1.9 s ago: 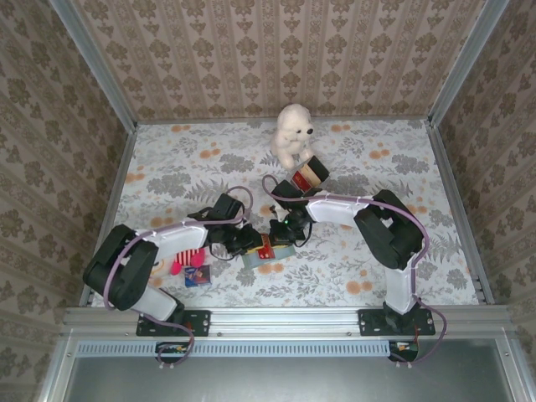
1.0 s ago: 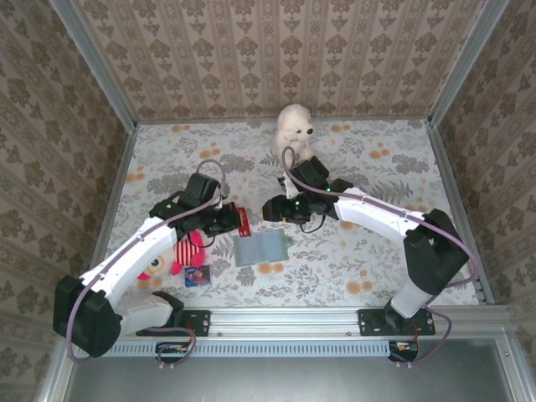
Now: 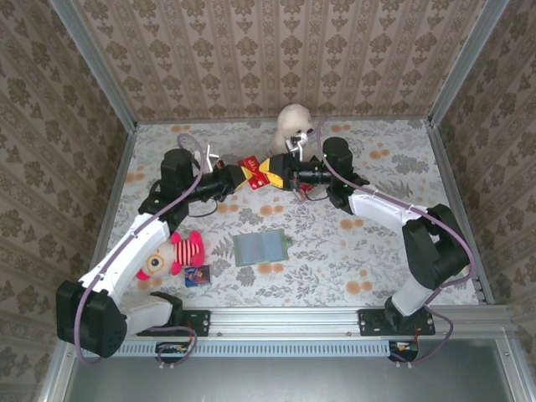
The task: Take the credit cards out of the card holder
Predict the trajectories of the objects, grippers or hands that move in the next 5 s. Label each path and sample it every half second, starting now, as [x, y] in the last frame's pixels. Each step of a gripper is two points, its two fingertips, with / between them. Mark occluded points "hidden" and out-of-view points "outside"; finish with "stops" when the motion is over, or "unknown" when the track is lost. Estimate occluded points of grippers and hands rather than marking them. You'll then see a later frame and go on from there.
red credit card: [254, 173] [255, 173] [271, 174] [298, 176] [301, 179] stops
robot's left gripper: [250, 175]/[250, 175] [248, 176]/[250, 172] [221, 202]/[240, 188] [213, 212]/[235, 199] [213, 219]/[235, 205] [214, 218]/[237, 204] [222, 228]/[244, 220] [234, 241]/[246, 238] [237, 249]/[246, 246] [237, 251]/[246, 248] [241, 251]/[245, 249]
robot's right gripper: [260, 168]/[262, 176] [261, 170]/[261, 170] [282, 172]/[283, 172] [307, 173]/[307, 173] [304, 174]/[304, 174] [301, 176]/[306, 173] [301, 181]/[310, 180] [276, 227]/[284, 228] [273, 241]/[280, 241] stops

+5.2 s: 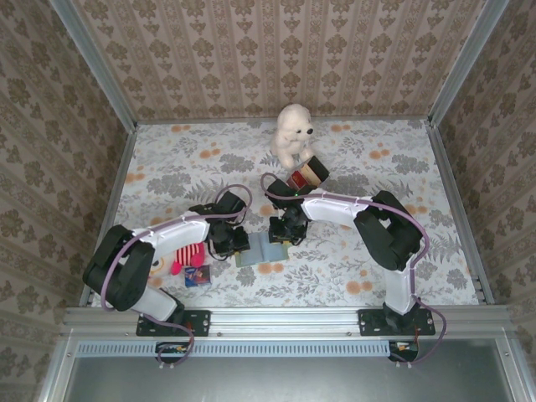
robot's left gripper: [240, 251]/[245, 249] [237, 248]/[249, 244] [240, 249]/[252, 244] [241, 250]/[253, 246] [254, 245]/[261, 243] [263, 239]/[270, 236] [271, 236]/[278, 232] [269, 229]/[278, 223] [242, 238]/[257, 230] [241, 246]/[253, 239] [242, 247]/[252, 242]
robot's right gripper: [274, 242]/[282, 243] [274, 243]/[282, 243] [275, 243]/[282, 243] [275, 243]/[282, 243] [275, 242]/[282, 243] [276, 238]/[283, 239] [284, 229]/[292, 231] [284, 222]/[293, 224] [276, 228]/[288, 230] [271, 237]/[281, 238] [271, 240]/[281, 241]

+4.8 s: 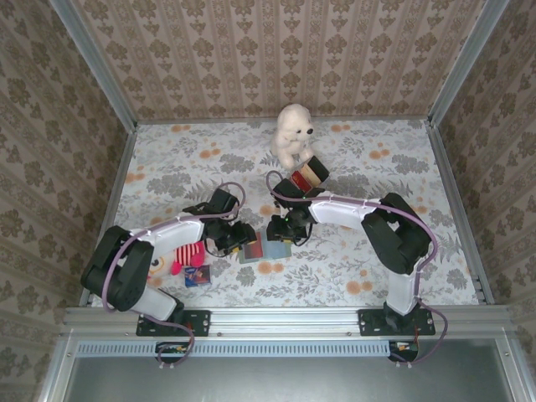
red credit card: [255, 245] [256, 245] [257, 245] [257, 244] [259, 243] [265, 242] [271, 243] stops
robot's left gripper: [241, 248]/[253, 241] [244, 246]/[252, 242] [244, 246]/[254, 241] [247, 246]/[256, 241] [253, 239]/[261, 235] [265, 239]/[272, 235] [261, 232]/[267, 229] [255, 240]/[260, 237] [257, 241]/[262, 238] stops
robot's right gripper: [272, 240]/[282, 240] [270, 240]/[280, 241] [270, 240]/[279, 241] [270, 241]/[279, 241] [270, 239]/[279, 240] [285, 226]/[295, 228] [287, 224]/[295, 226] [276, 235]/[277, 235] [279, 240]/[280, 240] stops

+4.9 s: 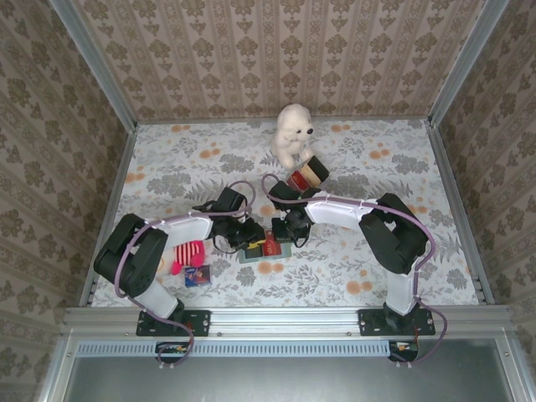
red credit card: [271, 243] [271, 243] [272, 243] [271, 243] [258, 244] [257, 229] [259, 208] [260, 188] [277, 183] [293, 178] [300, 178]
robot's left gripper: [260, 243]/[264, 240] [261, 244]/[265, 241] [263, 243]/[267, 241] [263, 242]/[263, 241] [254, 242]/[254, 242] [240, 236]/[240, 236] [249, 206]/[249, 206] [251, 190]/[251, 190] [244, 198]/[251, 191] [209, 214]/[231, 200] [198, 214]/[221, 200]
robot's right gripper: [281, 241]/[282, 241] [281, 241]/[282, 241] [280, 241]/[282, 241] [280, 241]/[282, 241] [279, 241]/[282, 241] [262, 218]/[277, 218] [264, 201]/[278, 207] [260, 187]/[264, 192] [273, 190]/[273, 190] [300, 171]/[300, 171] [300, 174]/[300, 174]

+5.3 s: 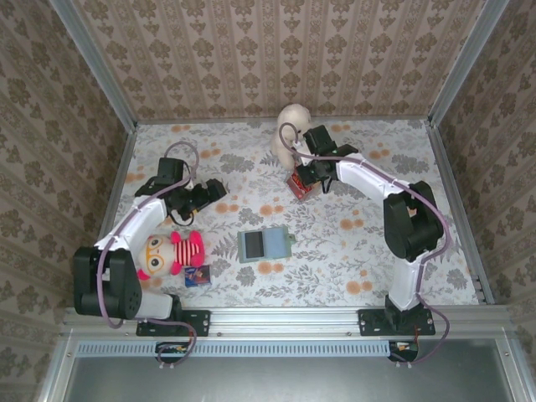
robot's left gripper: [199, 208]/[222, 194] [205, 207]/[225, 192] [206, 210]/[226, 195] [221, 223]/[238, 213] [241, 240]/[250, 237] [245, 243]/[248, 242] [246, 244]/[247, 243] [246, 244]/[247, 244] [246, 244]/[248, 244] [246, 245]/[248, 244] [247, 240]/[249, 239]
robot's right gripper: [303, 176]/[303, 176] [301, 177]/[302, 177] [301, 177]/[308, 175] [301, 196]/[312, 196] [271, 234]/[279, 235] [266, 242]/[270, 243] [262, 241]/[265, 242] stops

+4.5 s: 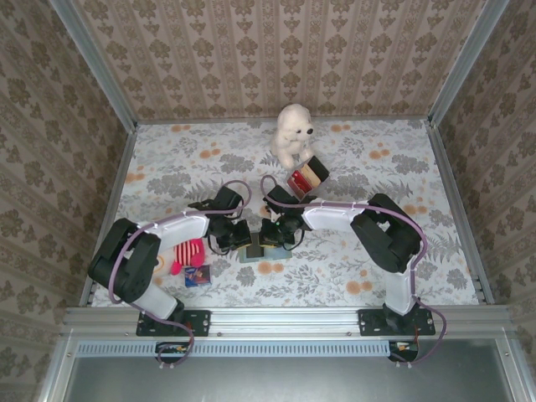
black credit card: [255, 245] [256, 245] [258, 245] [258, 245] [258, 245] [260, 245] [268, 238] [283, 205] [276, 191] [271, 180] [268, 176]
robot's left gripper: [246, 245]/[248, 244] [247, 240]/[249, 239] [247, 245]/[247, 245] [248, 245]/[248, 245] [248, 245]/[248, 244] [248, 245]/[248, 244] [246, 245]/[254, 242] [234, 219]/[250, 210] [258, 194]/[263, 187] [266, 178]/[266, 178] [263, 174]/[263, 174]
robot's right gripper: [262, 245]/[264, 245] [264, 244]/[264, 244] [267, 245]/[267, 245] [264, 246]/[267, 246] [263, 245]/[267, 246] [264, 246]/[265, 246] [275, 241]/[275, 241] [288, 207]/[288, 207] [278, 187]/[278, 187] [278, 181]/[278, 182] [273, 180]/[274, 183]

